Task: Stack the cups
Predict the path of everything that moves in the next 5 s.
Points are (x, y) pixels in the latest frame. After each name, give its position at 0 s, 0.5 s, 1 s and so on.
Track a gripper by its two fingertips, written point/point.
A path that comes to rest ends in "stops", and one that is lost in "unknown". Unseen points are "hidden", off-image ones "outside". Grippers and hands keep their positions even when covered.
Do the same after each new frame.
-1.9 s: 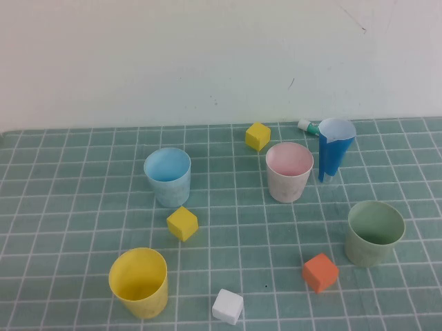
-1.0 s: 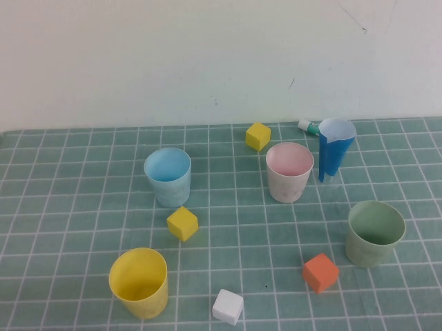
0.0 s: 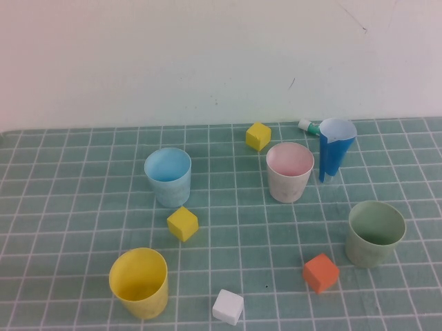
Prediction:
yellow cup: (139, 283) (139, 283) (139, 283) (139, 283) (139, 277) (154, 200) (166, 155) (168, 167) (168, 170) stops
robot's left gripper: outside outside (31, 215)/(31, 215) (107, 245)/(137, 258) (107, 255)/(132, 269) (140, 185)/(140, 186) (153, 125)/(154, 125) (148, 123)/(161, 130) (122, 53)/(122, 53) (83, 162)/(84, 162) (70, 227)/(70, 228)
robot's right gripper: outside outside outside outside outside outside outside outside outside (411, 197)/(414, 194) (370, 222)/(382, 205)

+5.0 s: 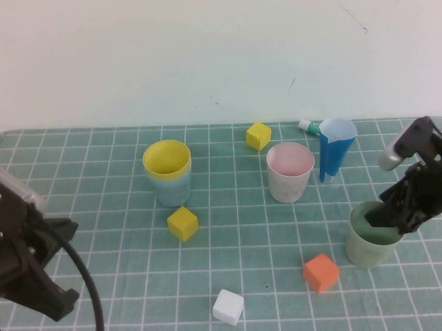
green cup: (374, 234) (349, 196) (296, 117) (290, 143) (288, 166) (288, 166) (281, 162) (217, 104) (182, 115) (168, 142) (170, 157)
pink cup: (289, 172) (289, 172) (289, 172) (289, 172) (289, 172) (289, 172) (282, 169) (216, 113) (181, 124) (168, 150) (170, 165)
robot's left gripper: (70, 227)/(70, 228) (65, 219)/(65, 219) (64, 213)/(64, 213) (63, 207)/(63, 207) (62, 202)/(62, 202) (62, 202)/(62, 202) (62, 202)/(62, 202) (62, 202)/(62, 202) (39, 199)/(39, 199) (39, 199)/(39, 199) (30, 197)/(30, 197)
robot's right gripper: (370, 222)/(382, 205) (348, 183)/(350, 181) (300, 105)/(301, 103) (290, 131)/(292, 128) (281, 132)/(287, 119) (260, 172)/(269, 148) (270, 178)/(271, 173) (220, 120)/(221, 118) (162, 141)/(162, 139) (164, 156)/(166, 145) (214, 77)/(215, 74)

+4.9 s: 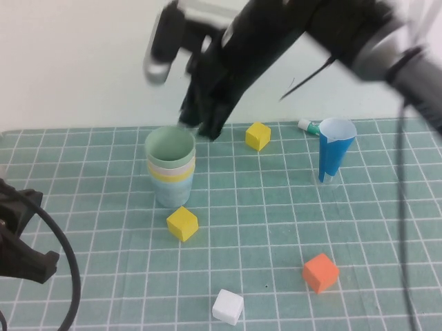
robot's left gripper: (36, 198)/(36, 198) outside outside outside outside outside outside outside stops
robot's right gripper: (187, 118)/(189, 110) outside outside outside outside outside outside outside outside outside outside

